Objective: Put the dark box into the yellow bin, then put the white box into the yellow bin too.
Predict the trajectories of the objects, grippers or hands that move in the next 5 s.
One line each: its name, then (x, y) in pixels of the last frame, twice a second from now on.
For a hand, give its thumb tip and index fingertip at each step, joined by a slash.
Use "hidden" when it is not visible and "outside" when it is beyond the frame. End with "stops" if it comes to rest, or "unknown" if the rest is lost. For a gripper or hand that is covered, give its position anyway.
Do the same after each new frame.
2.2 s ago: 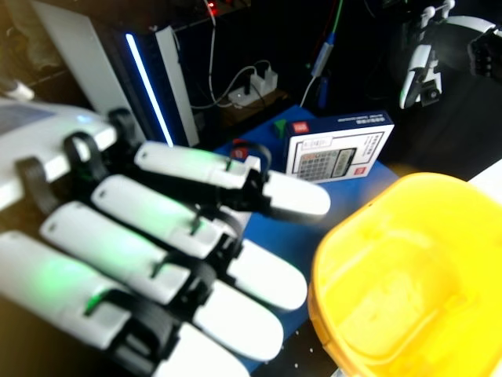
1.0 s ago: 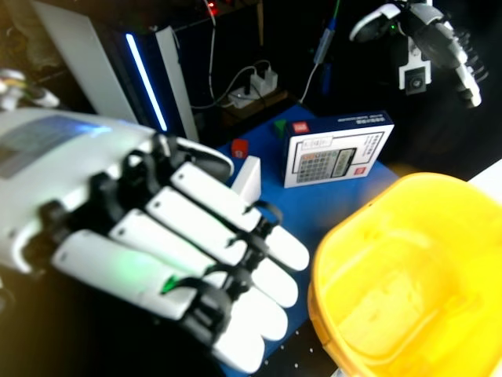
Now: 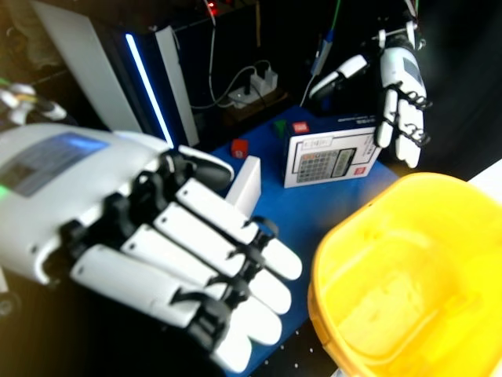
dark blue calculator box: (337, 149) (336, 149) (336, 137) (338, 118) (392, 69) (430, 68) (438, 89) (446, 101) (454, 114) (439, 178) (408, 275)
left robot hand: (230, 177)/(296, 273) (232, 181)/(298, 273) (232, 182)/(295, 276) (232, 185)/(289, 281) (240, 193)/(295, 284) (258, 195)/(314, 272) (270, 184)/(337, 252) (276, 167)/(359, 229) (282, 150)/(381, 206) (279, 140)/(385, 184) (272, 135)/(377, 163)
right robot hand: (311, 97)/(381, 145) (315, 119)/(371, 172) (334, 109)/(361, 150) (353, 90)/(357, 121) (410, 39)/(424, 60) (464, 38)/(470, 57) outside outside outside outside (442, 114)/(500, 102)

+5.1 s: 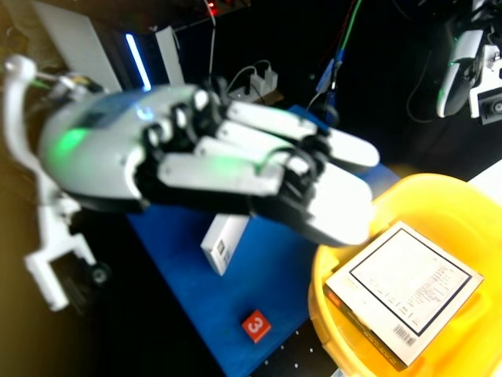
slim white box: (233, 214) (233, 214) (233, 214) (233, 214) (233, 214) (240, 209) (258, 197) (275, 184) (303, 169) (334, 188) (383, 234)
left robot hand: (271, 134)/(376, 159) (239, 130)/(327, 133) (229, 154)/(299, 166) (226, 177)/(285, 194) (228, 194)/(282, 216) (233, 197)/(276, 225) (248, 183)/(289, 209) (263, 169)/(301, 192) (286, 147)/(335, 164) (325, 157)/(384, 175) (378, 160)/(464, 156)
right robot hand: (442, 114)/(500, 102) (438, 95)/(500, 86) outside outside outside outside outside (460, 67)/(500, 55) (435, 80)/(500, 72) (415, 91)/(500, 88) (404, 93)/(500, 108)

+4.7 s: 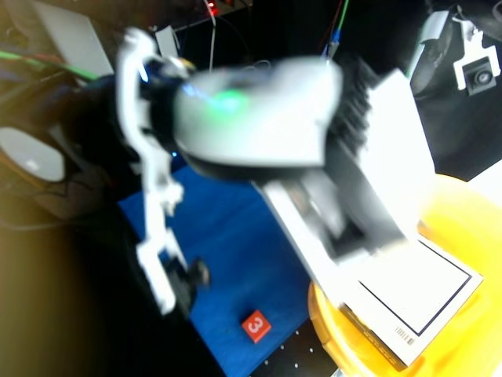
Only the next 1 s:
slim white box: (347, 201) (408, 255) (399, 292)
left robot hand: (345, 165)/(408, 185) (400, 157)/(500, 137) (374, 157)/(500, 154)
right robot hand: (408, 94)/(500, 94) (402, 93)/(498, 118) (410, 93)/(482, 134)

